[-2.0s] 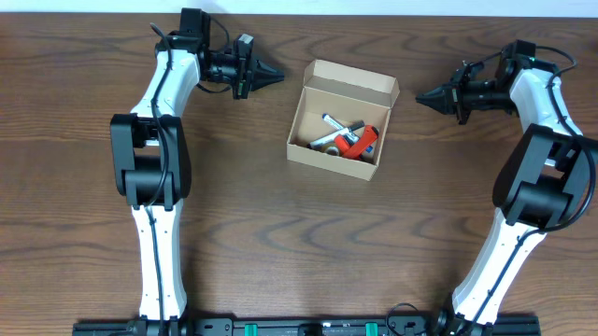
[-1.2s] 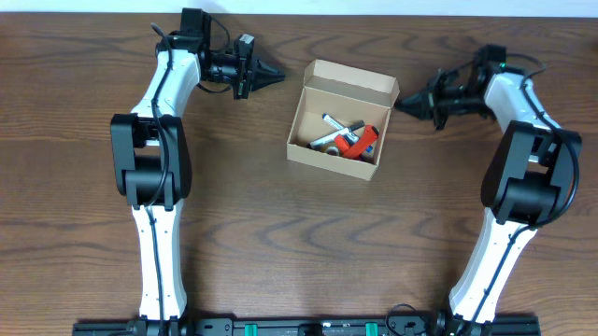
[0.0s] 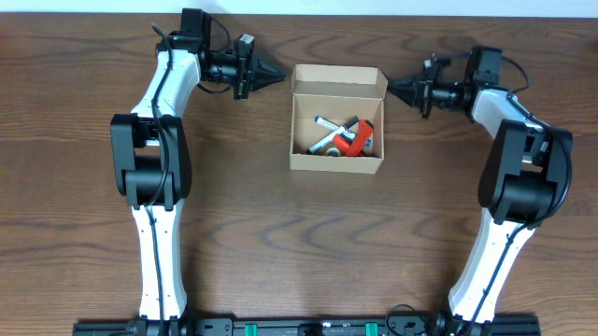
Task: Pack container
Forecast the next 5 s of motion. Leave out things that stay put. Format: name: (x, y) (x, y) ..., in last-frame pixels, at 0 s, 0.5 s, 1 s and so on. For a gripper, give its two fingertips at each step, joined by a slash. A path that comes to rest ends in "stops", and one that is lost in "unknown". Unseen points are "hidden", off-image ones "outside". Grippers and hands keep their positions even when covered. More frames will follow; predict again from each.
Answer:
robot's left gripper: (284, 76)/(284, 75) (284, 76)/(284, 75) (284, 77)/(284, 76) (284, 77)/(284, 76) (281, 78)/(282, 73) (265, 72)/(266, 72) (260, 102)/(260, 101) (291, 98)/(291, 97) (292, 100)/(292, 99) (291, 92)/(291, 91) (291, 91)/(292, 91)
robot's right gripper: (386, 87)/(386, 87) (385, 98)/(385, 98) (374, 94)/(374, 94) (375, 75)/(375, 75) (374, 74)/(374, 74) (374, 74)/(374, 74) (375, 74)/(375, 74) (377, 73)/(377, 73) (388, 83)/(388, 83) (394, 88)/(394, 88) (389, 79)/(389, 79)

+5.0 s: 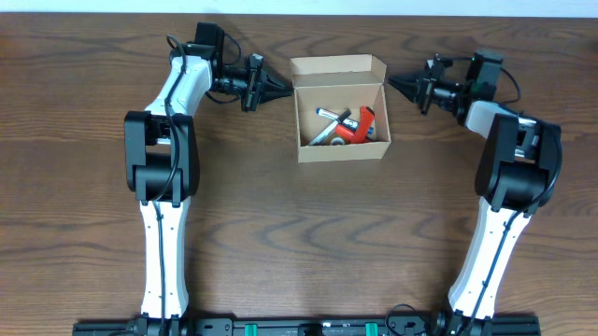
cardboard box: (341, 108) (339, 106) (341, 100) (342, 93) (342, 90) (343, 86) (343, 86) (343, 84) (345, 87) (346, 100) (344, 104)
robot's left gripper: (291, 91)/(292, 91) (293, 91)/(293, 90) (294, 86)/(294, 86) (295, 83)/(295, 83) (296, 78)/(296, 77) (296, 78)/(296, 77) (296, 78)/(296, 77) (296, 78)/(296, 77) (297, 81)/(298, 80) (300, 94)/(301, 93) (299, 98)/(299, 98)
robot's right gripper: (389, 79)/(389, 79) (377, 80)/(377, 80) (376, 78)/(376, 78) (376, 74)/(376, 74) (378, 67)/(378, 67) (378, 68)/(378, 68) (378, 70)/(378, 70) (377, 72)/(377, 72) (376, 74)/(376, 74) (363, 83)/(363, 83) (362, 87)/(362, 87)

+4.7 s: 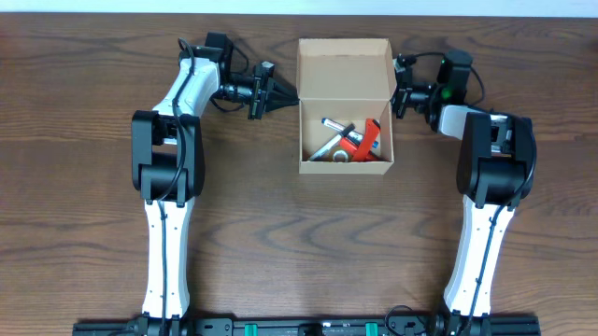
cardboard box: (346, 107) (342, 101) (339, 100) (343, 134) stops
robot's left gripper: (300, 101)/(300, 100) (297, 97)/(297, 96) (296, 96)/(296, 96) (287, 92)/(287, 91) (272, 83)/(273, 80) (230, 26)/(234, 26) (310, 83)/(311, 84) (324, 108)/(325, 109) (329, 127)/(330, 127) (337, 151)/(338, 151) (336, 152)/(337, 152)
robot's right gripper: (361, 91)/(361, 91) (368, 77)/(368, 77) (373, 75)/(373, 75) (366, 73)/(366, 73) (367, 46)/(363, 56) (396, 25)/(385, 26) (452, 11)/(440, 12) (457, 10)/(445, 11) (478, 7)/(466, 9) (483, 6)/(471, 8) (483, 6)/(471, 8)

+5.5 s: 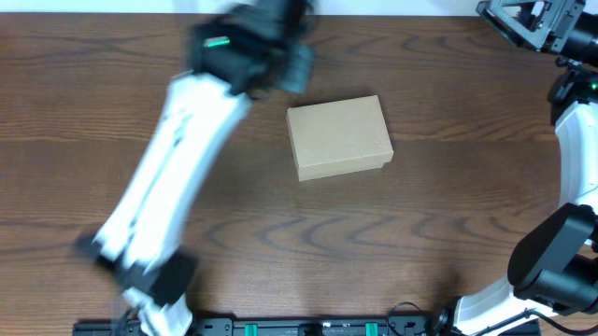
robot's left gripper: (277, 59)/(278, 60) (109, 142)/(111, 142) (50, 230)/(63, 227) (67, 227)/(91, 222) (55, 230)/(117, 221) (67, 232)/(141, 226) (23, 231)/(106, 215) (94, 195)/(162, 200) (118, 225)/(175, 226) (127, 207)/(182, 209) (100, 180)/(165, 180)

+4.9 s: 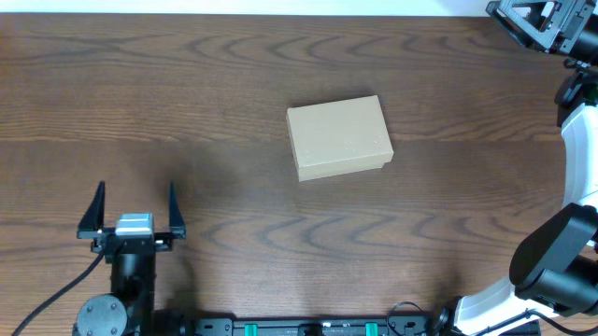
robot's left gripper: (104, 182)/(168, 182) (121, 178)/(179, 180) (134, 182)/(187, 186) (139, 188)/(190, 192) (137, 189)/(188, 191) (133, 194)/(183, 188) stops
robot's right gripper: (501, 3)/(488, 8) (501, 3)/(488, 8) (501, 3)/(488, 8) (501, 3)/(488, 8) (501, 4)/(488, 8) (501, 3)/(488, 8) (501, 4)/(488, 8) (501, 4)/(488, 8) outside/(492, 1) outside outside

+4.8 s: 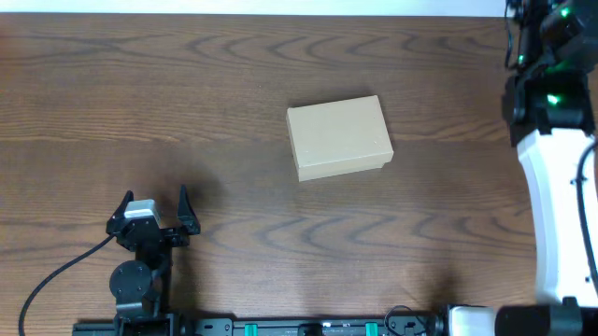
robot's right gripper: outside outside/(522, 45) (548, 62)/(536, 123) (559, 98)/(546, 159) (545, 148)/(535, 204) (506, 191)/(494, 236) (493, 197)/(479, 233) (485, 200)/(471, 233) (480, 203)/(467, 236) (472, 197)/(460, 228) (497, 180)/(483, 204)

